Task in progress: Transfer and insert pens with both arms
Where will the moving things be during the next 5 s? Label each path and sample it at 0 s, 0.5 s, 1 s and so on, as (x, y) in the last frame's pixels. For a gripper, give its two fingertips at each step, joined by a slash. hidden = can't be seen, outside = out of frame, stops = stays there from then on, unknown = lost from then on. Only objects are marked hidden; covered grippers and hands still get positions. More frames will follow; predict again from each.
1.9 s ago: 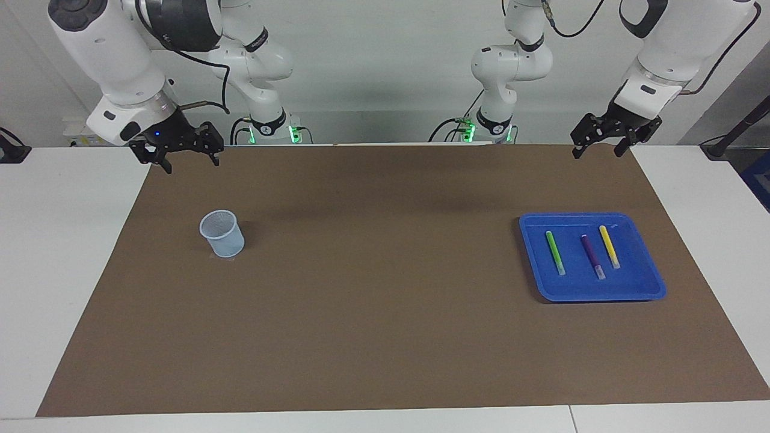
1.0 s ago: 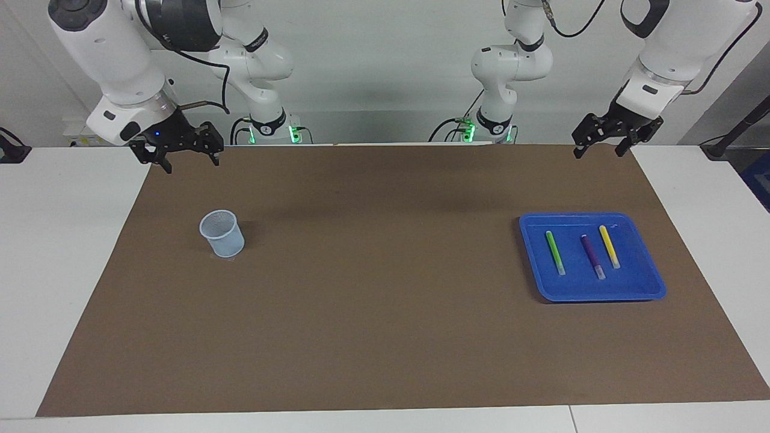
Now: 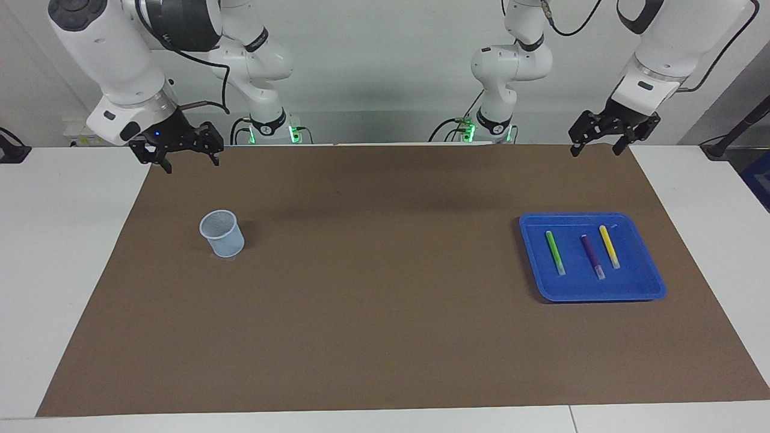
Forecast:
robot's left gripper: (576, 153)/(615, 151) (577, 153)/(616, 151) (582, 153)/(620, 150) (585, 153)/(623, 150) (583, 156)/(619, 152) (574, 166)/(610, 164) (569, 181)/(603, 179) (565, 202)/(598, 200) (559, 222)/(592, 220) (551, 241)/(582, 240) (546, 253)/(577, 252)

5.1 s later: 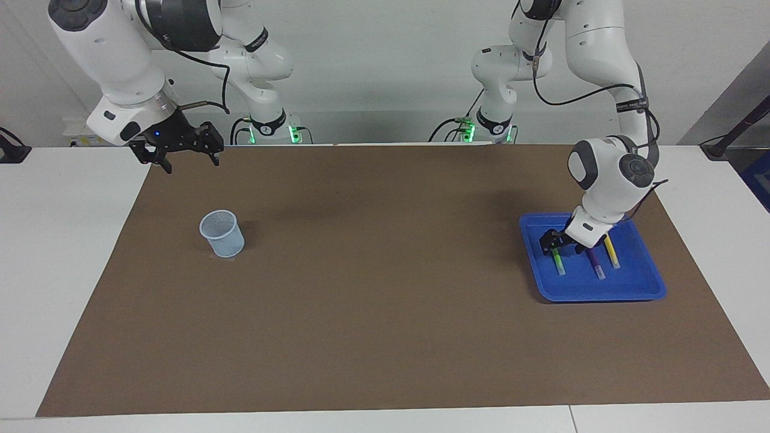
green pen: (555, 253) (555, 253) (555, 253) (555, 253) (556, 253) (555, 251) (554, 239) (538, 216) (523, 191) (498, 173) (484, 165)
robot's left gripper: (546, 254)/(577, 253) (546, 258)/(574, 257) (545, 260)/(570, 259) (554, 262)/(563, 262) (556, 262)/(561, 262) (554, 260)/(559, 260) (555, 250)/(560, 249) (542, 226)/(545, 223) (530, 200)/(531, 196) (506, 183)/(505, 178) (489, 176)/(488, 171)
robot's right gripper: (172, 170)/(215, 163) (172, 170)/(215, 163) (172, 170)/(215, 163) (172, 170)/(215, 163) (172, 170)/(215, 163) (172, 170)/(215, 163) (171, 169)/(215, 162) (177, 163)/(221, 154) (227, 169)/(269, 157) (293, 171)/(330, 160) (346, 159)/(379, 153)

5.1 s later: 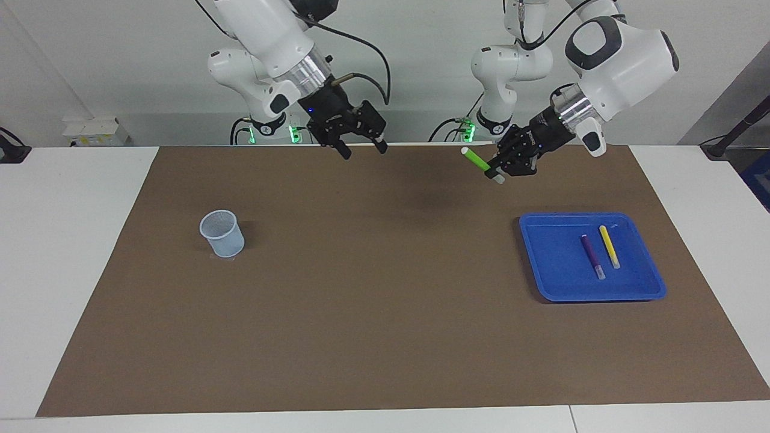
green pen: (482, 165) (467, 162) (466, 162) (464, 161) (463, 161) (464, 161) (464, 161) (447, 167) (401, 183) (325, 196) (239, 198)
robot's left gripper: (488, 175)/(487, 170) (472, 172)/(471, 167) (471, 172)/(470, 166) (470, 171)/(469, 166) (469, 171)/(467, 165) (470, 171)/(468, 165) (470, 171)/(468, 165) (461, 171)/(456, 151) (468, 171)/(472, 158) (511, 172)/(526, 168) (555, 175)/(575, 175)
robot's right gripper: (354, 156)/(387, 150) (398, 148)/(431, 141) (437, 154)/(471, 144) (445, 156)/(466, 149) (449, 158)/(464, 154) (451, 160)/(458, 158) (451, 160)/(457, 158) (444, 166)/(451, 164) (402, 189)/(409, 186) (324, 202)/(331, 199) (233, 201)/(240, 198)

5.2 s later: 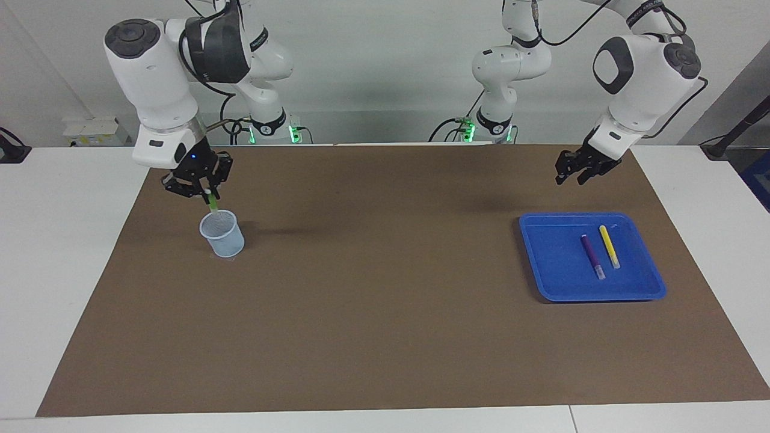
green pen: (211, 197) (202, 214) (214, 227) (223, 233) stops
purple pen: (592, 256) (592, 256) (592, 256) (592, 256) (592, 256) (592, 256) (590, 257) (586, 253) (566, 241) (539, 223) (516, 204)
robot's left gripper: (560, 182)/(580, 182) (570, 208)/(590, 207) (578, 229)/(597, 227) (577, 245)/(597, 244) (583, 253)/(603, 252) (584, 261)/(602, 260) (590, 263)/(595, 263) (586, 259)/(592, 258) (567, 249)/(571, 246) (540, 229)/(541, 225) (512, 210)/(511, 205)
robot's right gripper: (209, 202)/(217, 198) (195, 220)/(202, 217) (208, 228)/(215, 225) (206, 232)/(226, 225) (201, 233)/(238, 219) (248, 221)/(282, 203) (290, 209)/(325, 190) (347, 195)/(380, 178) (386, 181)/(418, 166) (402, 182)/(434, 167) (444, 182)/(476, 164)

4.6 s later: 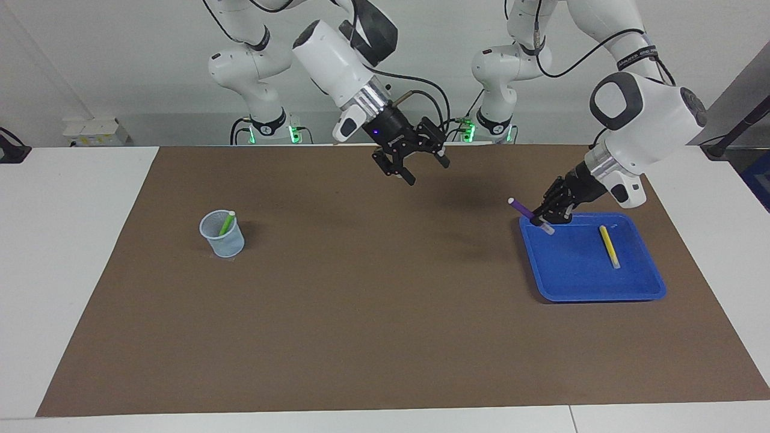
purple pen: (532, 216) (510, 199) (491, 184) (488, 180) (487, 179) (486, 178) (486, 178) (486, 177) (487, 177) (487, 177) (470, 179)
robot's left gripper: (535, 224)/(535, 219) (504, 204)/(503, 198) (495, 191)/(494, 186) (491, 187)/(489, 181) (491, 186)/(489, 180) (491, 186)/(489, 180) (490, 185)/(489, 180) (491, 184)/(490, 179) (491, 184)/(490, 179) (488, 187)/(485, 171) (489, 184)/(489, 169)
robot's right gripper: (414, 183)/(446, 167) (450, 182)/(482, 164) (470, 186)/(498, 171) (476, 186)/(497, 175) (478, 186)/(496, 177) (480, 186)/(494, 178) (481, 185)/(495, 178) (482, 185)/(494, 179) (485, 183)/(491, 180) (485, 183)/(491, 180) (474, 185)/(481, 182)

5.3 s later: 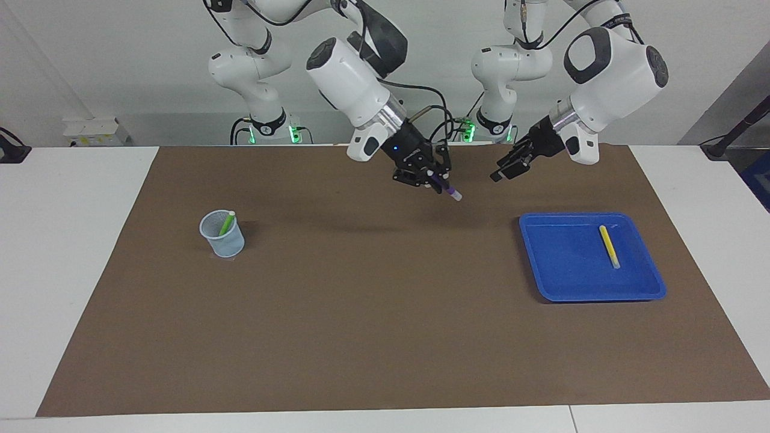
purple pen: (443, 184) (323, 196) (254, 210) (209, 222) (220, 228) stops
yellow pen: (609, 247) (609, 247) (609, 247) (609, 247) (609, 247) (609, 247) (609, 247) (609, 247) (607, 245) (589, 238) (571, 229)
robot's left gripper: (494, 179)/(499, 166) (524, 178)/(540, 173) (571, 186)/(591, 188) (589, 201)/(610, 204) (598, 223)/(616, 224) (598, 241)/(618, 242) (604, 251)/(625, 252) (611, 257)/(616, 257) (610, 256)/(615, 256) (593, 250)/(598, 249) (563, 228)/(565, 225)
robot's right gripper: (443, 191)/(450, 188) (324, 206)/(331, 202) (233, 223)/(241, 219) (207, 224)/(214, 219) (219, 223)/(225, 219) (203, 226)/(232, 210) (221, 210)/(257, 190) (263, 197)/(300, 178) (337, 179)/(374, 164) (355, 172)/(389, 158) (374, 172)/(407, 158)

